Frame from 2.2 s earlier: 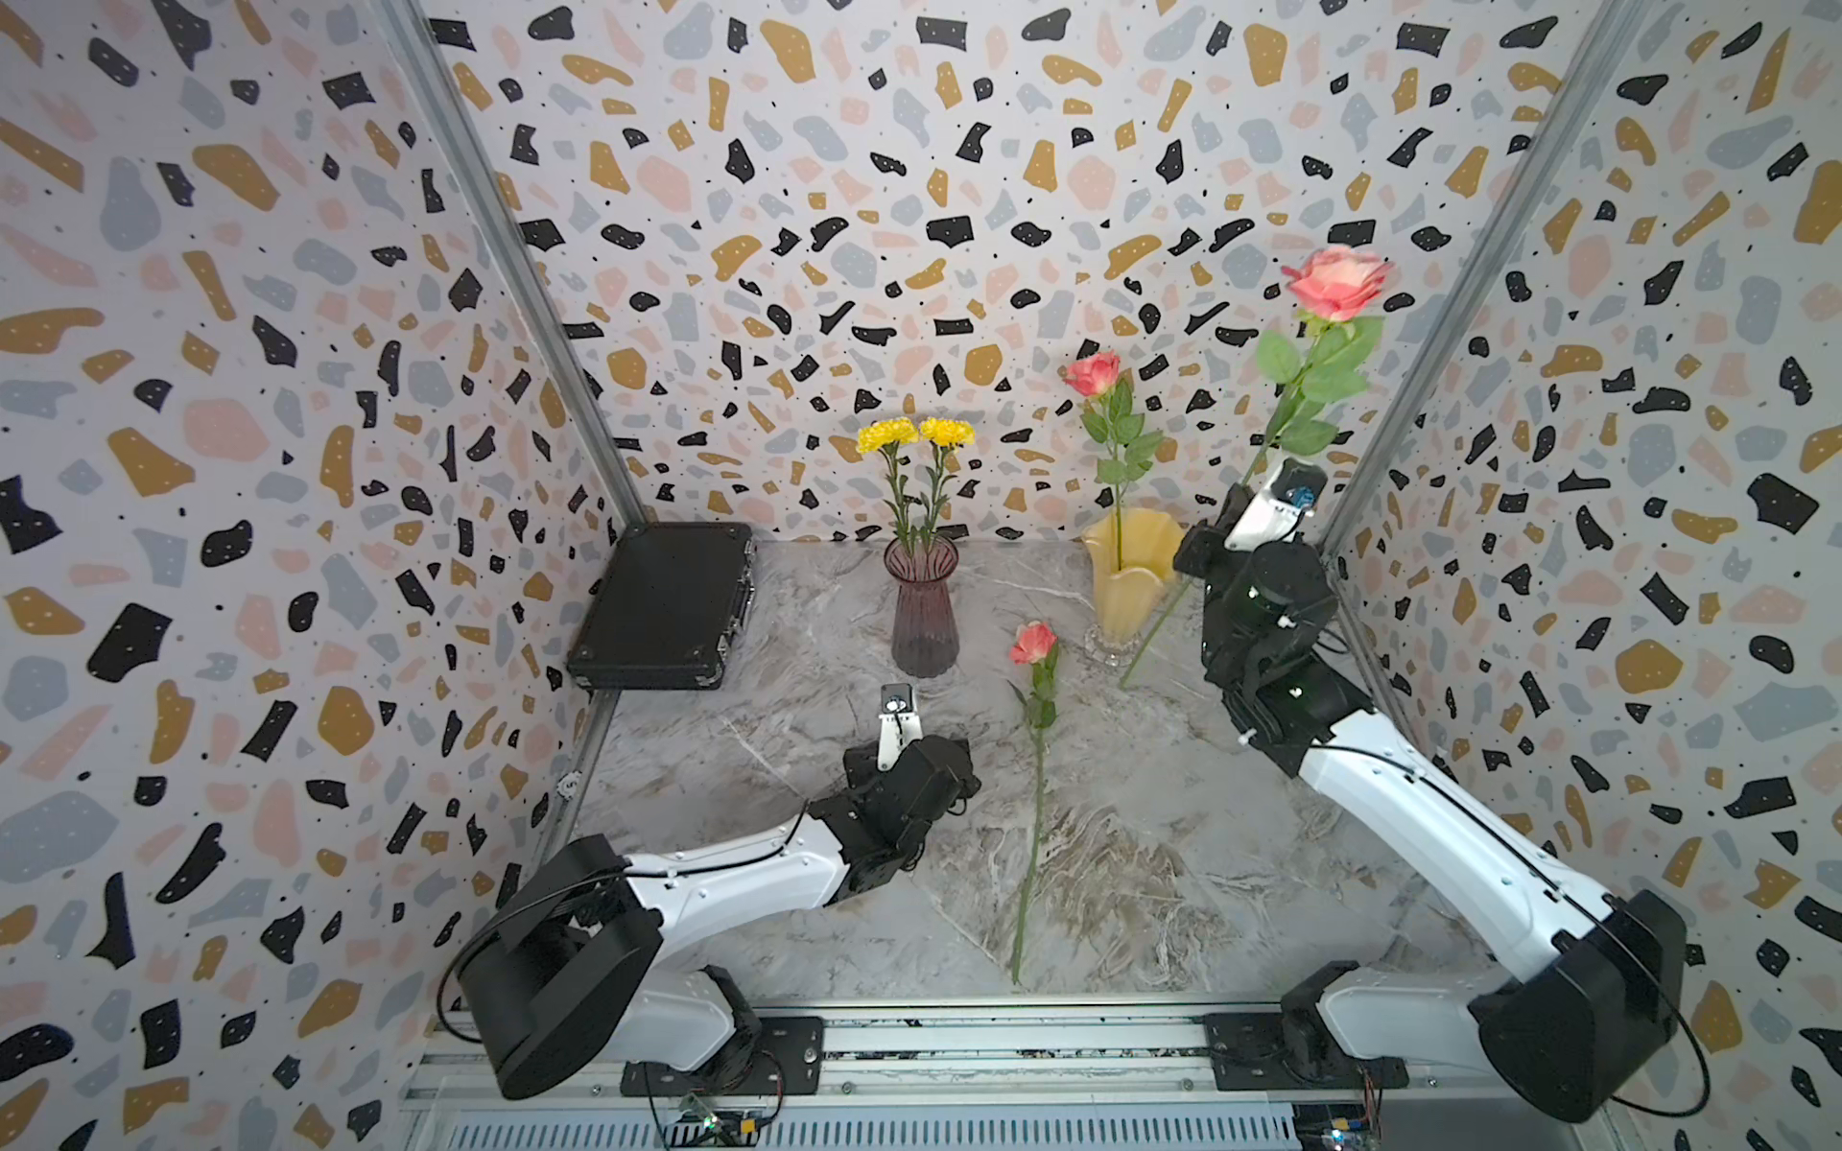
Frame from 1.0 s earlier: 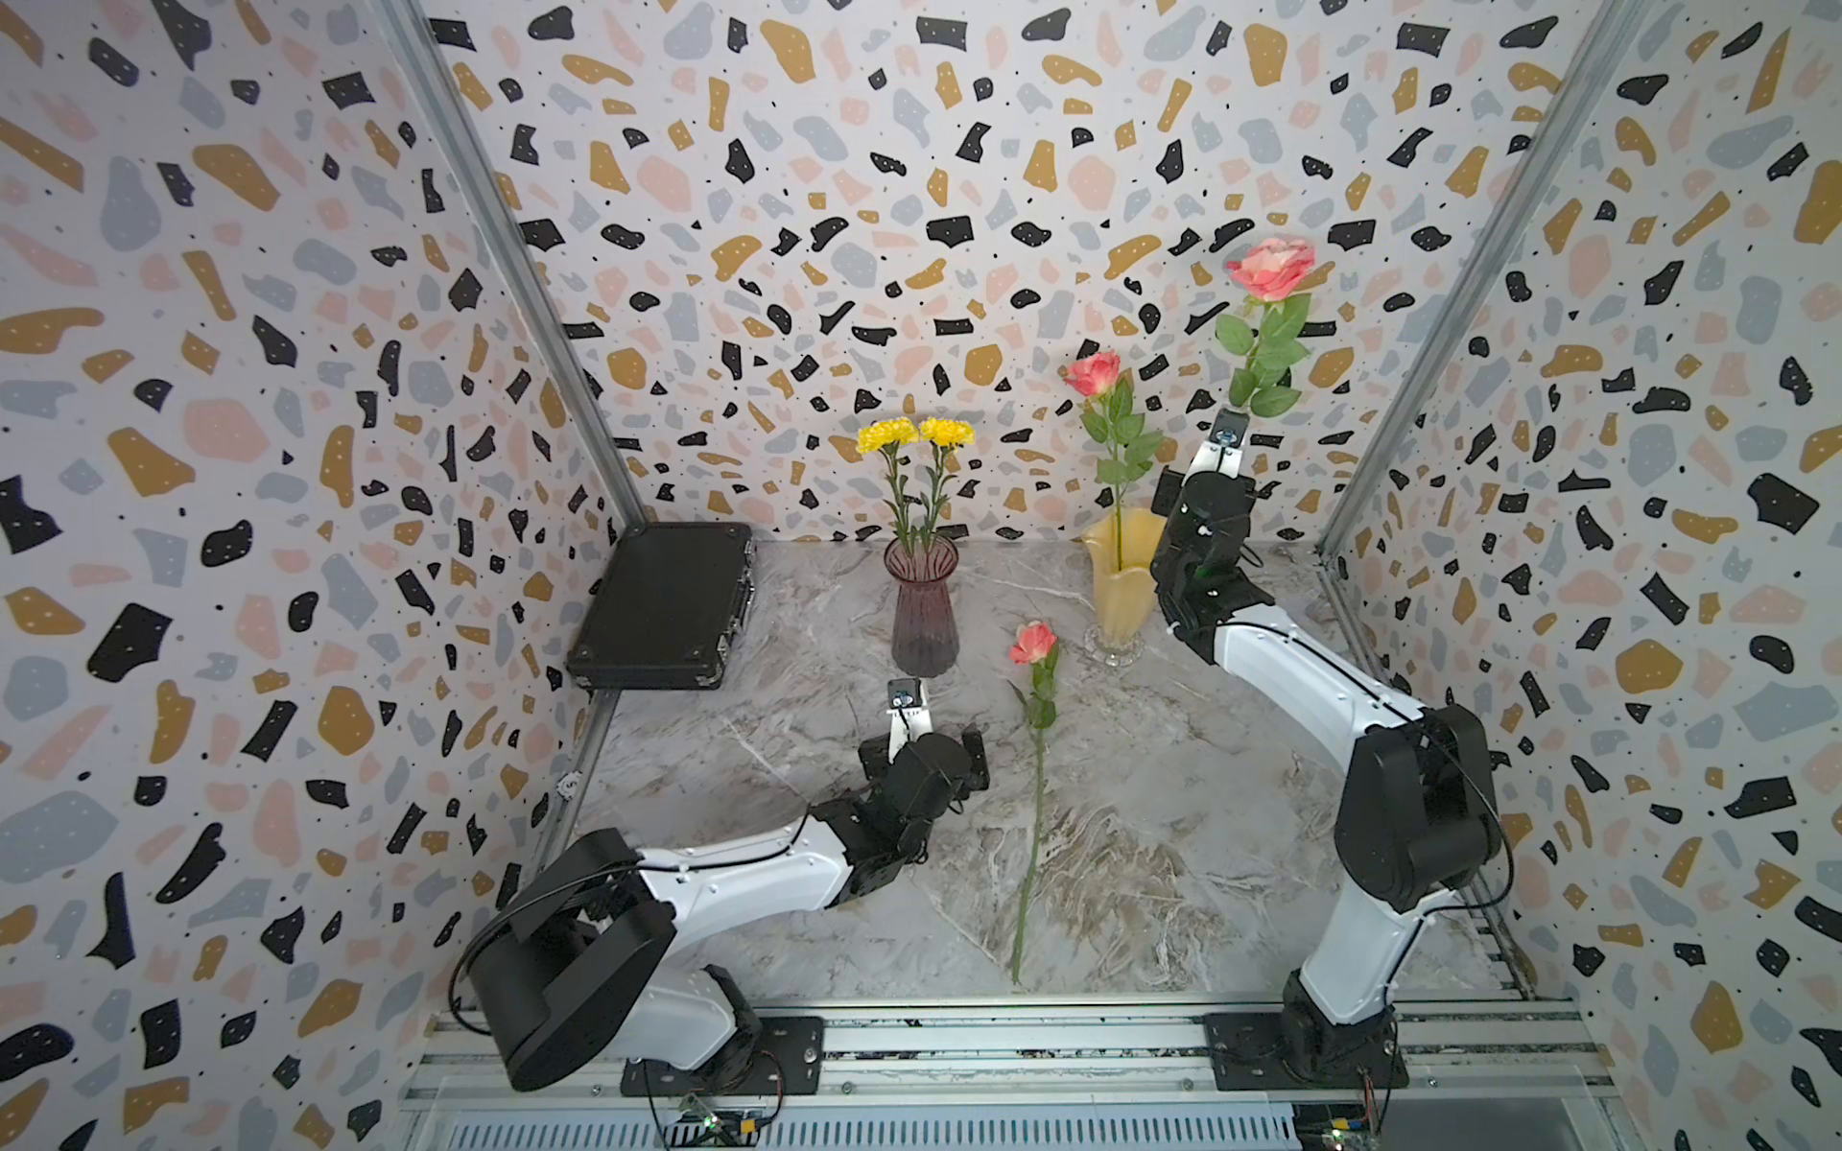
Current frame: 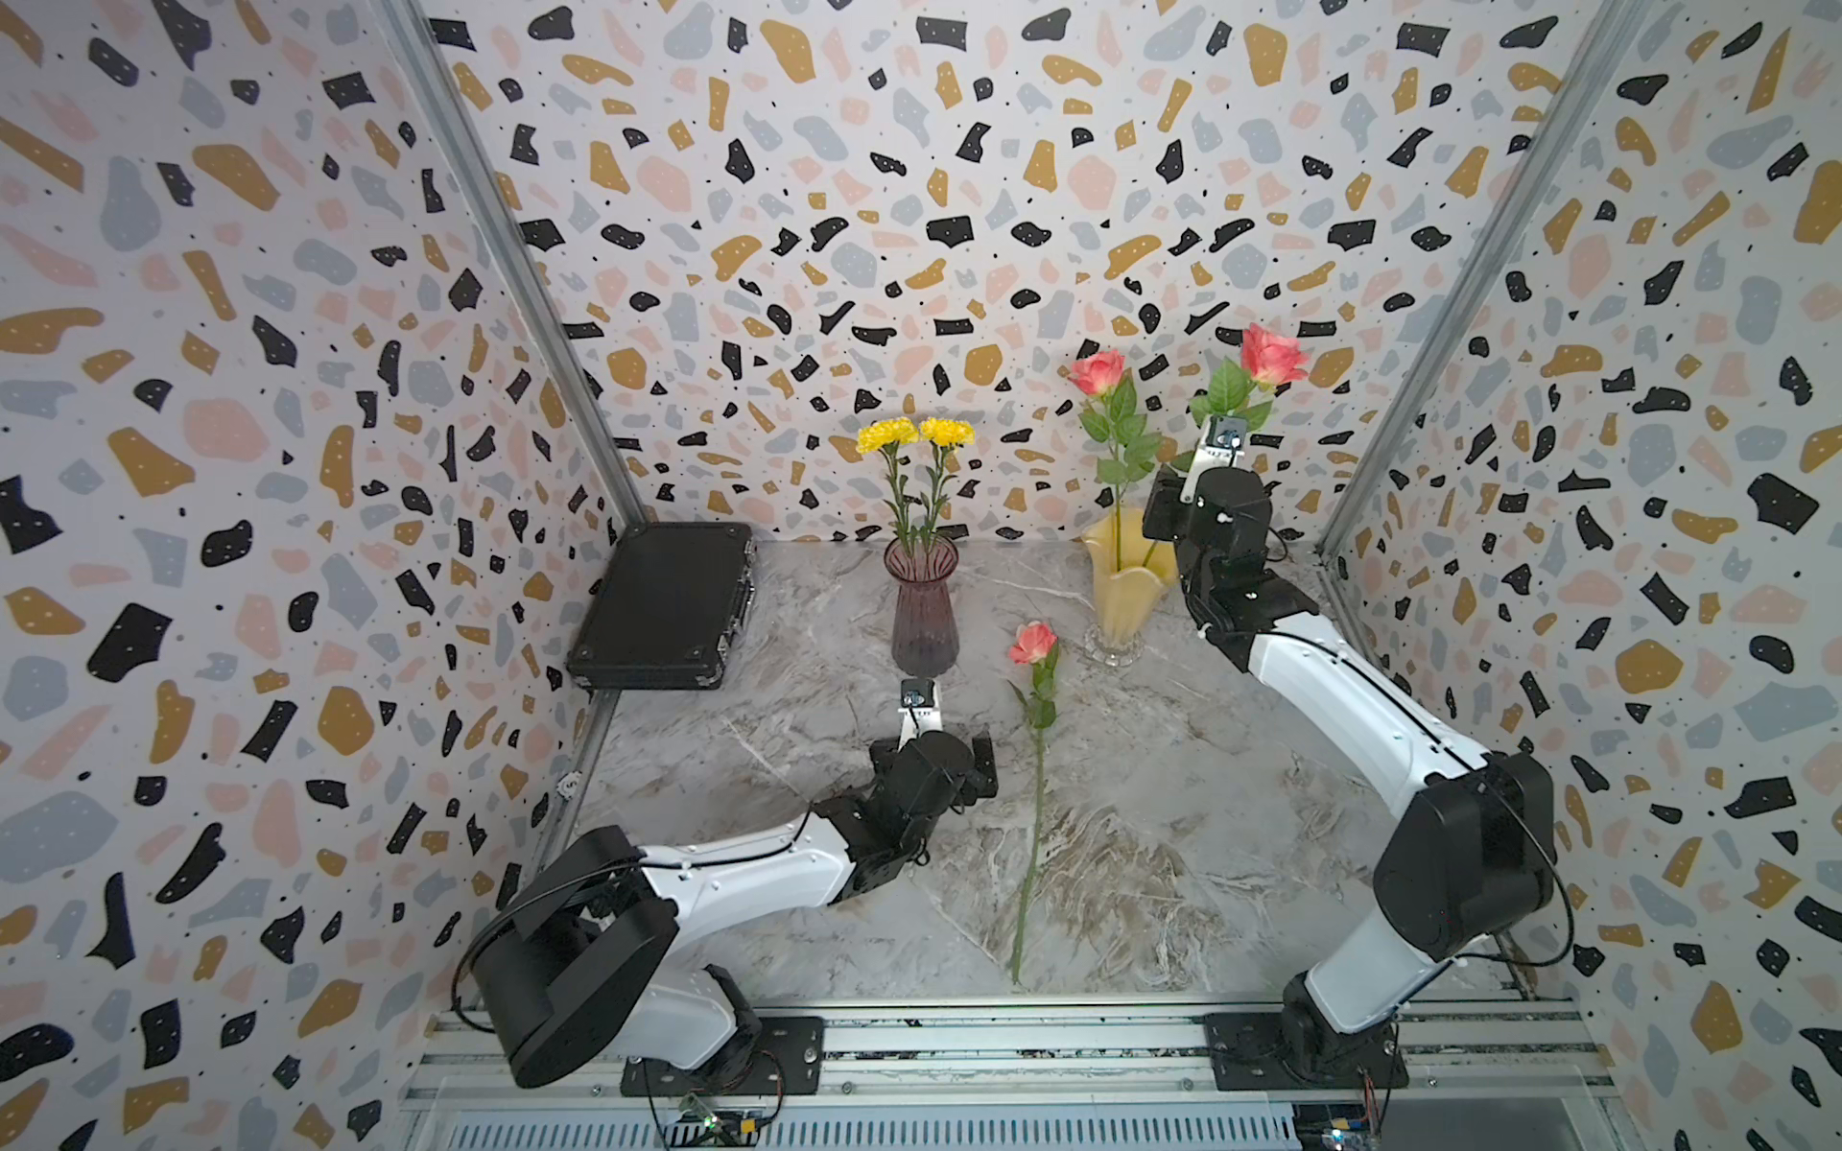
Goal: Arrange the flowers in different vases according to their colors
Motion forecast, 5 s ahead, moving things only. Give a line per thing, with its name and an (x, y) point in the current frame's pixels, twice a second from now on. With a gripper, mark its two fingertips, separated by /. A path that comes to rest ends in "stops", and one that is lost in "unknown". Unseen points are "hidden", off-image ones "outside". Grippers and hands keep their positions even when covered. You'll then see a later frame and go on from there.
pink rose with leafy stem: (1209, 466) (1234, 478) (1266, 492) stops
pink rose with leafy stem: (1033, 783) (1033, 783) (1033, 783) (1033, 783) (1033, 783) (1033, 783) (1033, 783) (1034, 790) (1048, 775) (1072, 729) (1109, 604)
robot's left gripper: (917, 736)/(987, 736) (918, 736)/(988, 736) (899, 728)/(971, 724) (889, 746)/(960, 737) (880, 748)/(945, 729) (848, 762)/(902, 726) (857, 763)/(910, 727) (863, 754)/(916, 720) (894, 751)/(949, 727) (932, 752)/(993, 741) (903, 742)/(967, 726)
robot's right gripper: (1161, 468)/(1204, 474) (1145, 499)/(1192, 506) (1068, 614)/(1118, 607) (1061, 777)/(1101, 764) (1034, 761)/(1072, 754) (1028, 777)/(1055, 772) (1029, 775)/(1048, 772) (1037, 773)/(1038, 773) (1042, 759)/(1043, 759) (1078, 731)/(1079, 731) (1106, 648)/(1108, 648)

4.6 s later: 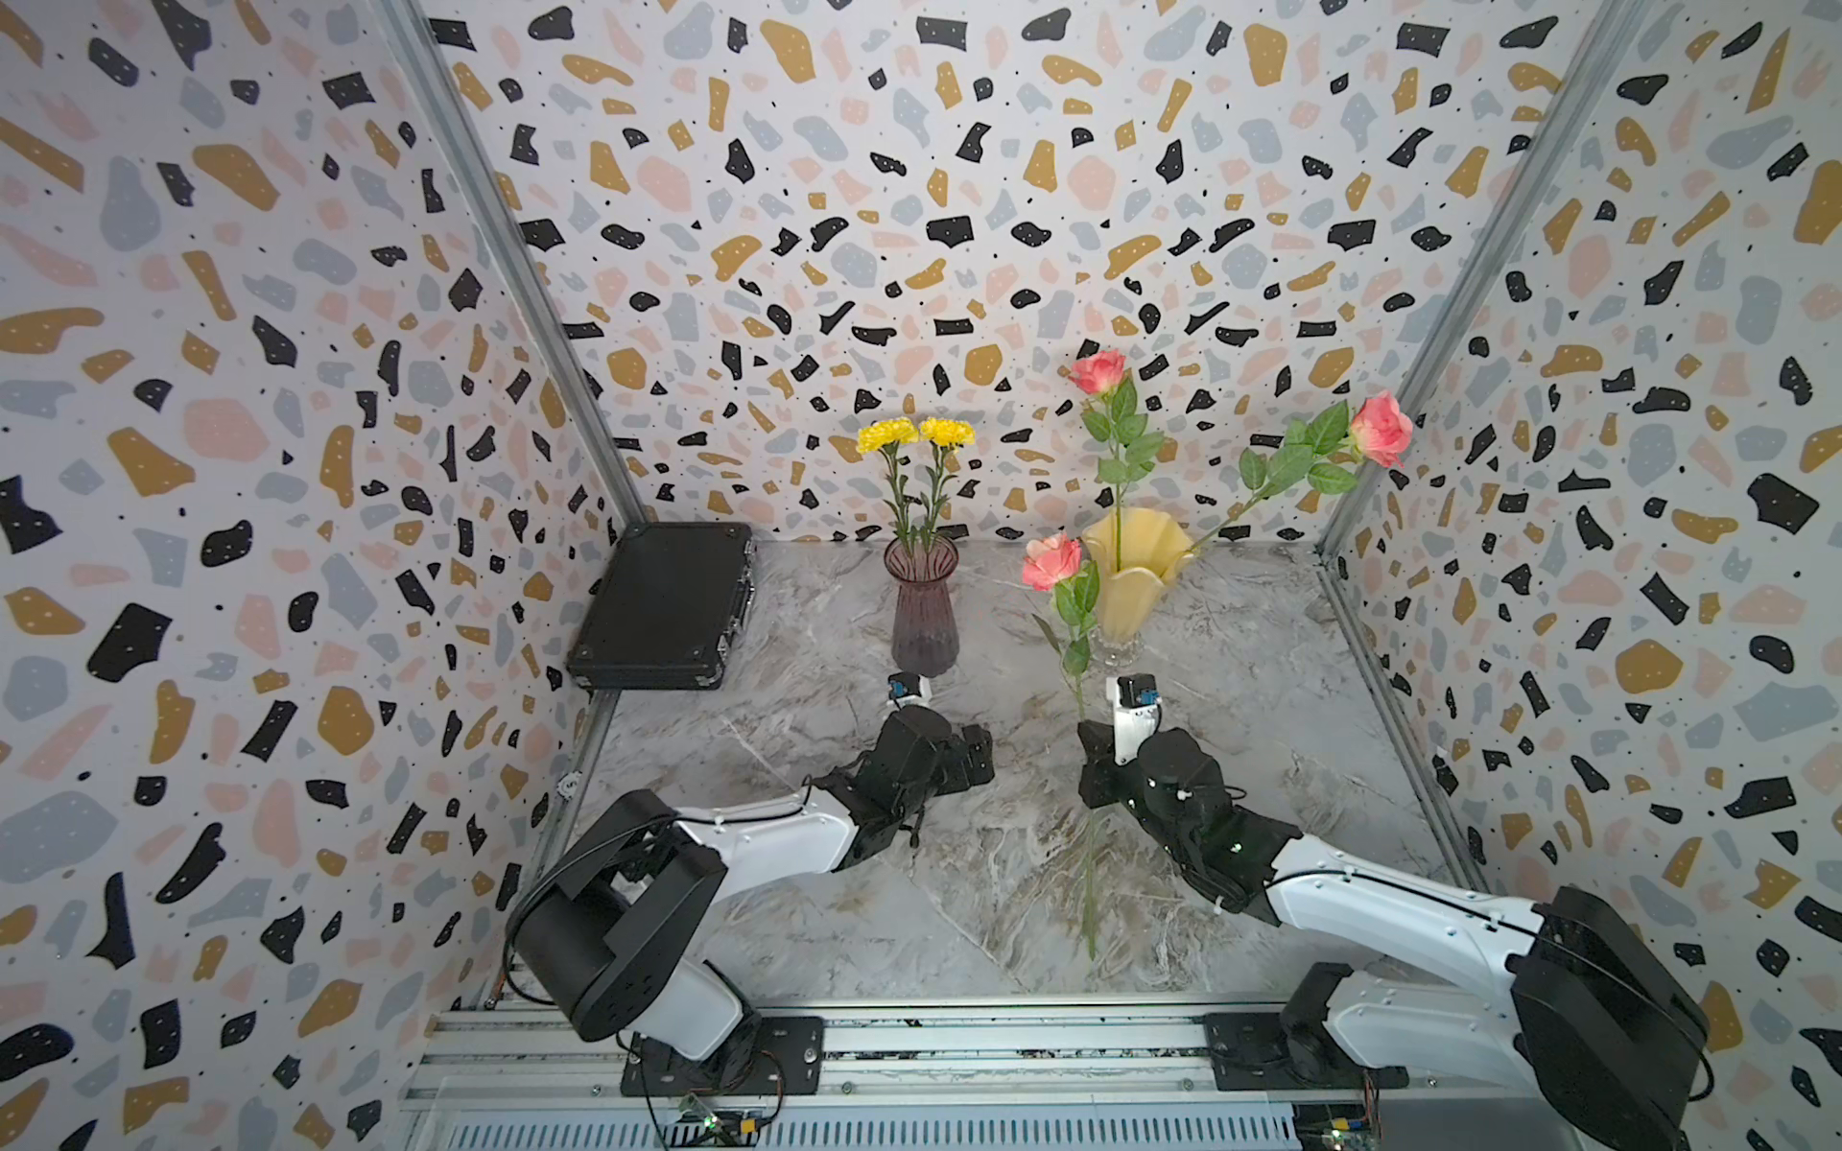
pink rose with leafy stem: (1076, 719) (1117, 575) (1169, 374) (1177, 302) (1189, 319) (1171, 418) (1187, 444) (1206, 449) stops
robot's left gripper: (926, 748)/(988, 736) (900, 745)/(964, 729) (913, 747)/(972, 740) (981, 733)/(1038, 752) (980, 736)/(1038, 754) (978, 740)/(1037, 755) (976, 741)/(1035, 756) (976, 741)/(1035, 755) (877, 723)/(945, 704) (800, 758)/(860, 713) (818, 746)/(883, 709)
robot's right gripper: (1082, 727)/(1084, 727) (1120, 615)/(1121, 614) (1164, 452)/(1166, 452) (1174, 358)/(1176, 358) (1196, 362)/(1197, 362) (1181, 447)/(1182, 447) (1174, 459)/(1199, 463) (1169, 439)/(1196, 442) (1080, 546)/(1116, 541) (1042, 768)/(1103, 745) (1018, 746)/(1077, 718)

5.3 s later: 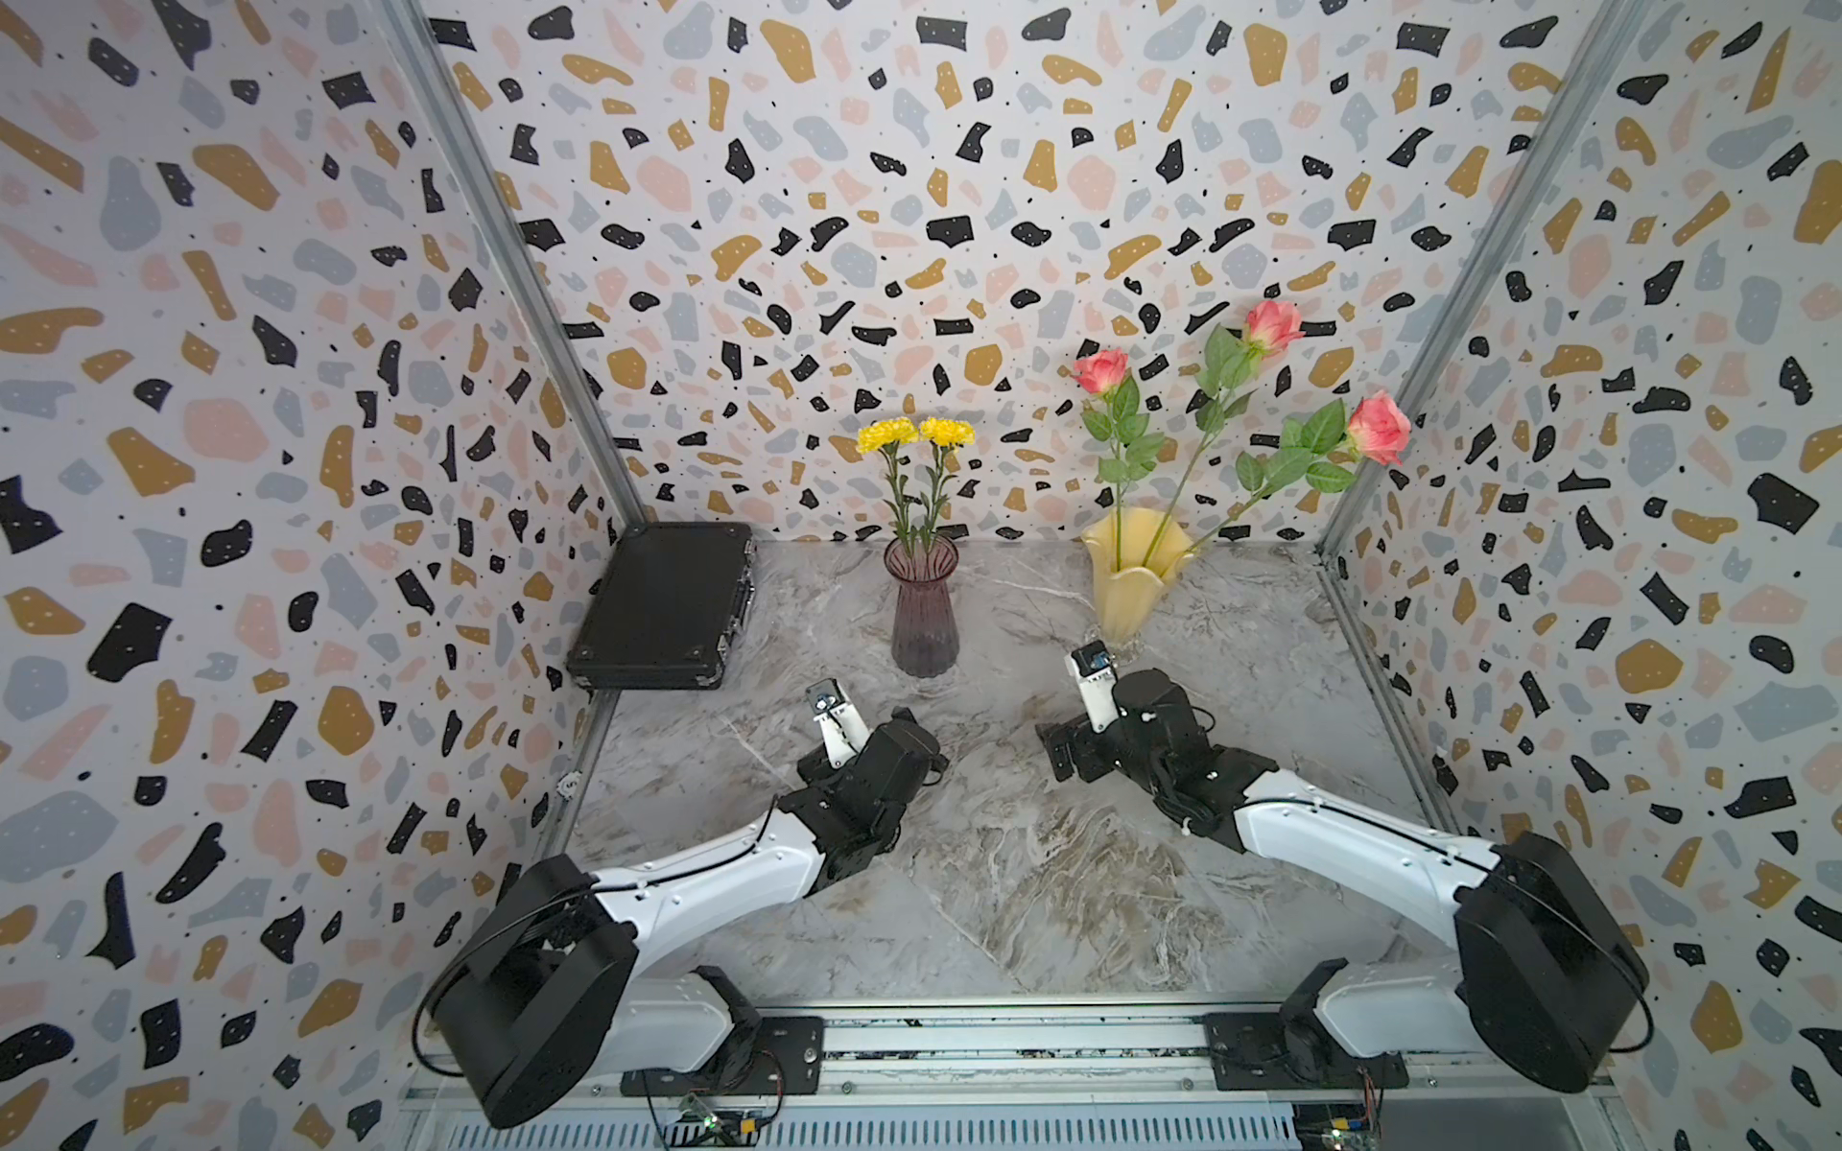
robot's left gripper: (834, 743)/(900, 711) (843, 742)/(910, 713) (845, 743)/(911, 714) (848, 742)/(915, 714) (850, 738)/(915, 706) (856, 750)/(921, 719) (892, 735)/(959, 714) (833, 667)/(909, 684) (738, 716)/(812, 719) (715, 713)/(788, 709) (744, 708)/(815, 712)
robot's right gripper: (1038, 730)/(1100, 699) (1092, 695)/(1166, 665) (1183, 706)/(1259, 687) (1201, 717)/(1276, 705) (1226, 726)/(1299, 729) stops

